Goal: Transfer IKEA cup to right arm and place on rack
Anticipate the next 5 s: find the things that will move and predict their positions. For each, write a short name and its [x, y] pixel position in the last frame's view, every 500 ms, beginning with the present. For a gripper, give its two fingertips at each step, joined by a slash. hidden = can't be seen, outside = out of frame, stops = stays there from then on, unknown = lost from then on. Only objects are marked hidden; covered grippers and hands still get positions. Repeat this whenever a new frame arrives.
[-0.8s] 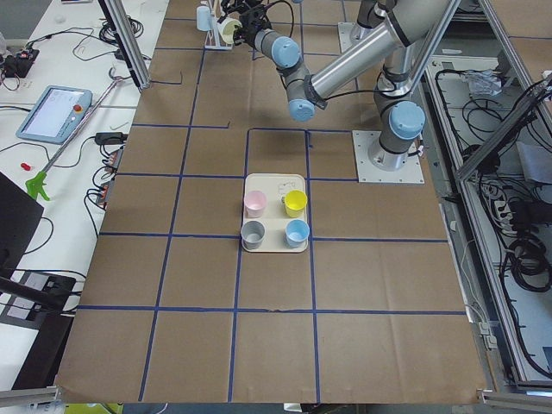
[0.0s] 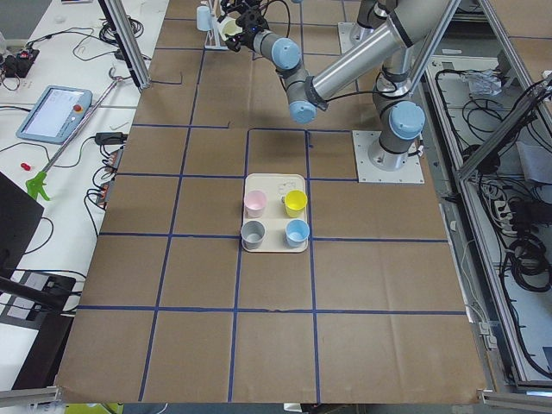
pale cream cup: [229, 28] [217, 14] [206, 1] hidden hidden hidden hidden hidden hidden hidden hidden
robot's left gripper: [228, 35]/[244, 22] [215, 50]/[233, 34] [200, 64]/[213, 44] [188, 77]/[194, 54] [193, 71]/[195, 48] [227, 73]/[225, 52] [248, 82]/[244, 63] [254, 85]/[250, 67] stops
robot's right gripper: [220, 24]/[233, 36] [211, 13]/[224, 25] outside outside outside outside outside outside outside stops

